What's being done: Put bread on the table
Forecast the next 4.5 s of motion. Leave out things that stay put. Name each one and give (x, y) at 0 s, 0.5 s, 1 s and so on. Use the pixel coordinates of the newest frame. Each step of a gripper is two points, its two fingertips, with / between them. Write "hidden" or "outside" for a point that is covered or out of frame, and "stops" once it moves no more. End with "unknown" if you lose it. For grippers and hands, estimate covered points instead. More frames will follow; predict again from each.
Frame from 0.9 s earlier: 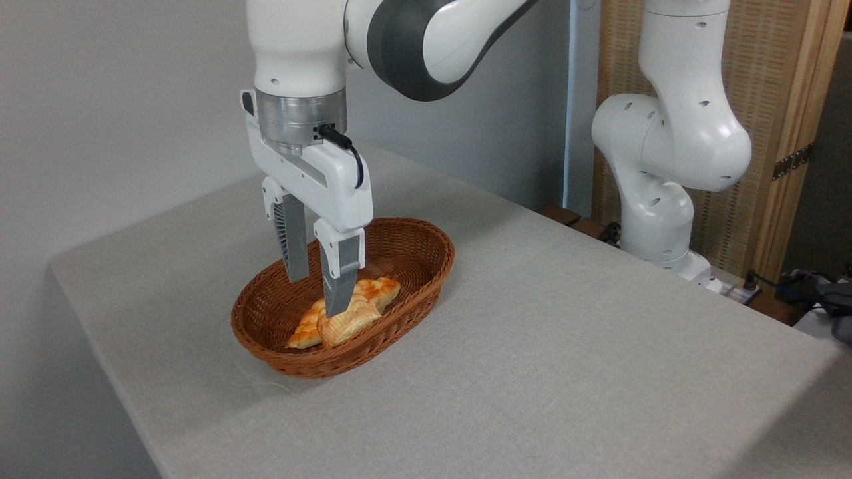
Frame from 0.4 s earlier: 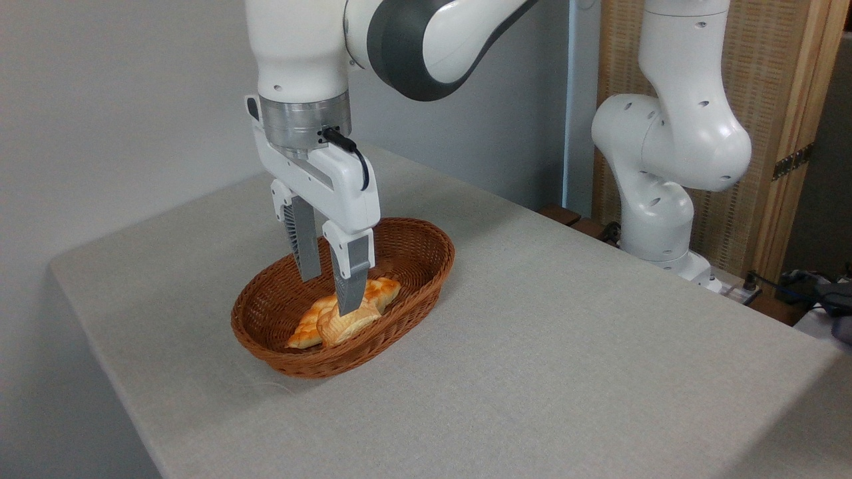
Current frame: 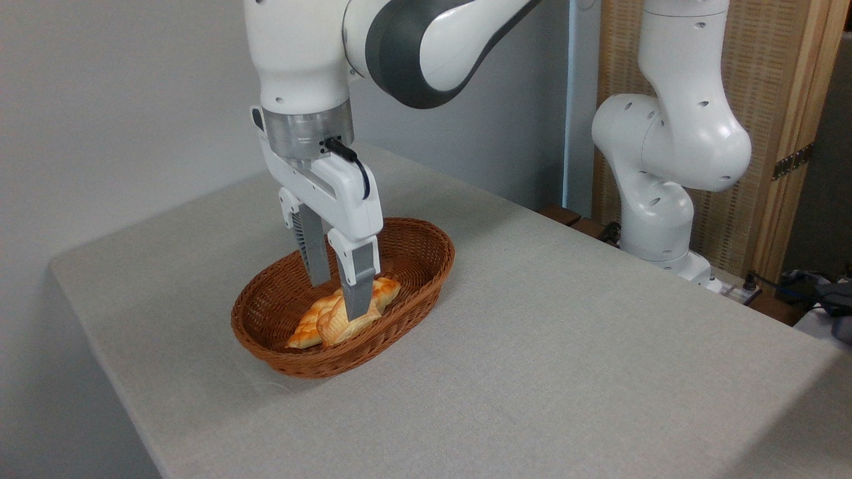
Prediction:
round golden bread bun: (350, 325) (350, 325) (349, 323) (348, 323) (346, 322) (358, 329) (372, 338) (376, 351) (372, 365) (368, 379)
robot gripper: (319, 283)/(357, 318) (332, 301)/(367, 334) (334, 303)/(363, 333) (337, 305)/(359, 327) (339, 306)/(354, 321) (351, 310)/(366, 326) (366, 316)/(383, 333) (358, 307)/(380, 329) (336, 289)/(363, 317) (313, 271)/(347, 305)

